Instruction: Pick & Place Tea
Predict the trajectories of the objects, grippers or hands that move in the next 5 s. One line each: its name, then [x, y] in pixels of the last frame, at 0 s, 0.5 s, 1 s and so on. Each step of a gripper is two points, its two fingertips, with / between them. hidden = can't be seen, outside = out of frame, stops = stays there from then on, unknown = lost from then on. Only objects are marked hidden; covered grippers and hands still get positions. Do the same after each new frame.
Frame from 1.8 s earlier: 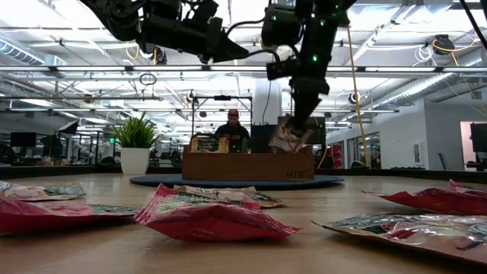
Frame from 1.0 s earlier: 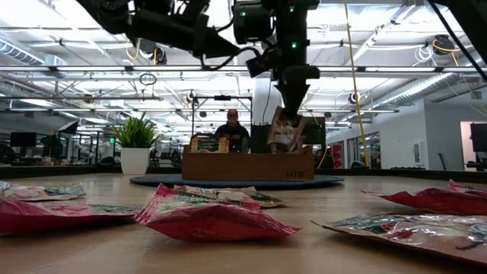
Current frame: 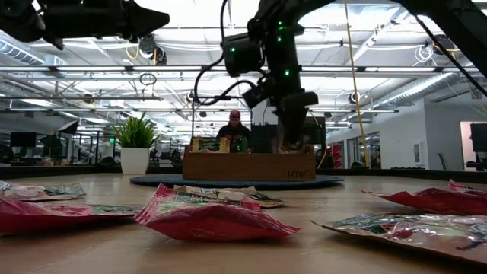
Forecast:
beige tea packet: [289, 148] [287, 153] [285, 158] [285, 158] [285, 158] [283, 159] [280, 159] [279, 159] [280, 160] [283, 159] [285, 158]
robot's right gripper: [300, 143]/[300, 143] [289, 146]/[289, 146] [282, 146]/[282, 146] [281, 137]/[281, 137] [283, 127]/[283, 127] [292, 159]/[292, 159] [286, 154]/[286, 154] [278, 152]/[278, 152] [288, 171]/[288, 171] [285, 169]/[285, 169] [280, 159]/[280, 159]

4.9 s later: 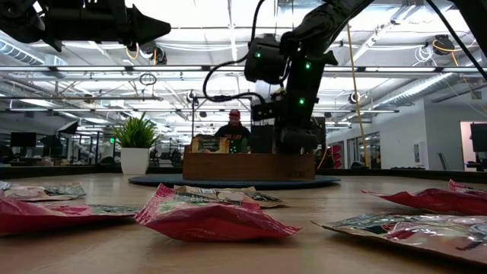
beige tea packet: [422, 234] [422, 234] [422, 234] [422, 234] [422, 234] [422, 234] [419, 234] [403, 213] [359, 90] [308, 56] [267, 110]
robot's right gripper: [282, 165]/[282, 165] [274, 132]/[274, 132] [291, 52]/[291, 52] outside outside outside outside/[457, 237] outside [358, 50]/[358, 50] [308, 69]/[308, 69] [289, 119]/[289, 119]

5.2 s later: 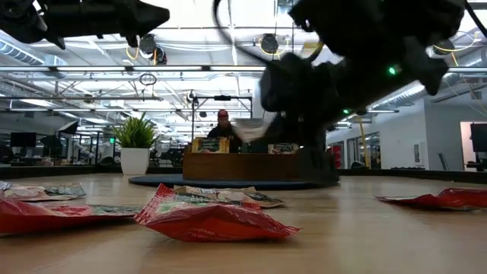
beige tea packet: [251, 130] [219, 46] [222, 49] [224, 52] [223, 53] [214, 46] [227, 52] [255, 68] [274, 77] [280, 74] [281, 76]
robot's left gripper: [171, 15]/[171, 12] [174, 27]/[173, 21] [195, 41]/[195, 29] [214, 54]/[217, 39] [214, 49]/[217, 41] [220, 39]/[220, 39] [212, 63]/[212, 63] [253, 62]/[253, 62] [281, 71]/[281, 71] [284, 66]/[284, 65] [283, 67]/[283, 67]
robot's right gripper: [261, 140]/[261, 140] [232, 63]/[232, 63] [226, 74]/[226, 74] [230, 69]/[230, 69] [231, 63]/[231, 63] [225, 63]/[226, 62] [241, 68]/[241, 68] [262, 26]/[262, 27] [285, 33]/[281, 44] [288, 66]/[285, 72] [284, 59]/[280, 65]

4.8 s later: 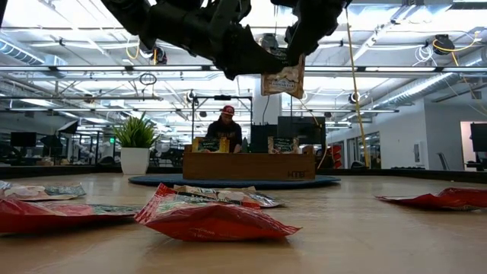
beige tea packet: [283, 73] [279, 81] [283, 92] [286, 118] [288, 135] [288, 142] [287, 149] [286, 155] [285, 158] stops
robot's left gripper: [283, 67]/[283, 67] [281, 73]/[281, 73] [259, 23]/[259, 20] outside [239, 7]/[239, 5] [239, 8]/[239, 6] [239, 10]/[239, 7] [239, 10]/[239, 8] [239, 11]/[238, 9] [238, 15]/[238, 12] [225, 32]/[224, 27]
robot's right gripper: [286, 59]/[282, 67] [278, 73]/[278, 73] [287, 89]/[287, 89] [282, 113]/[282, 113] [287, 131]/[287, 131] [285, 134]/[285, 134] [283, 144]/[283, 144] [282, 143]/[282, 142] [279, 139]/[278, 134] [266, 95]/[262, 94] [301, 78]/[278, 85]

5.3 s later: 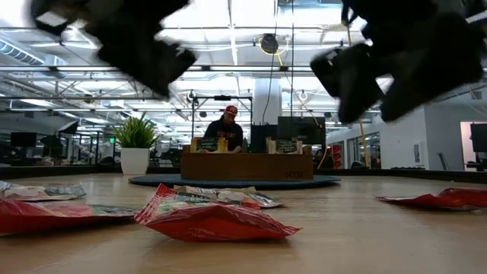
beige tea packet: [228, 197] [228, 197] [228, 197] [228, 197] [238, 198] [242, 187] [233, 118] [224, 40] [224, 63] stops
red tea packet: [215, 218] [215, 218] [215, 218] [215, 218] [217, 217] [226, 217] [232, 217] stops
robot's left gripper: [175, 103]/[169, 102] [175, 176]/[165, 180] [198, 166]/[191, 173] [186, 169]/[157, 194] [212, 190]/[188, 218] [211, 212]/[209, 213] [213, 70]/[212, 70] [212, 58]/[212, 58] [208, 77]/[208, 77] [209, 78]/[209, 78] [212, 85]/[212, 85]
robot's right gripper: [377, 118]/[343, 122] [346, 153]/[328, 151] [347, 152]/[329, 151] [347, 152]/[329, 151] [344, 149]/[327, 148] [344, 148]/[327, 149] [302, 124]/[295, 126] [271, 69]/[273, 80] [248, 48]/[245, 69] [237, 35]/[233, 57] [234, 49]/[233, 60]

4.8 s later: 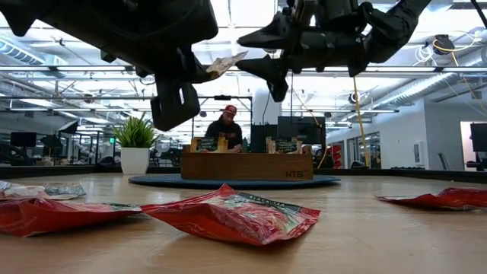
beige tea packet: [224, 65] [224, 68] [238, 81] [273, 115] [285, 134] [285, 150] [284, 154] stops
robot's left gripper: [210, 80]/[210, 80] [212, 86]/[212, 86] [236, 101]/[237, 105] [245, 99]/[245, 101] [248, 99]/[249, 103] [255, 99]/[256, 102] [255, 99]/[255, 101] [255, 99]/[255, 102] [257, 102]/[257, 102] [259, 104]/[259, 107] [260, 106]/[260, 107]
robot's right gripper: [235, 42]/[233, 61] [233, 55]/[233, 55] [245, 63]/[245, 63] [276, 98]/[276, 98] [290, 117]/[290, 117] [287, 133]/[287, 133] [293, 141]/[293, 141] [289, 131]/[291, 130] [280, 113]/[280, 112] [280, 157]/[280, 157] [283, 170]/[283, 170]

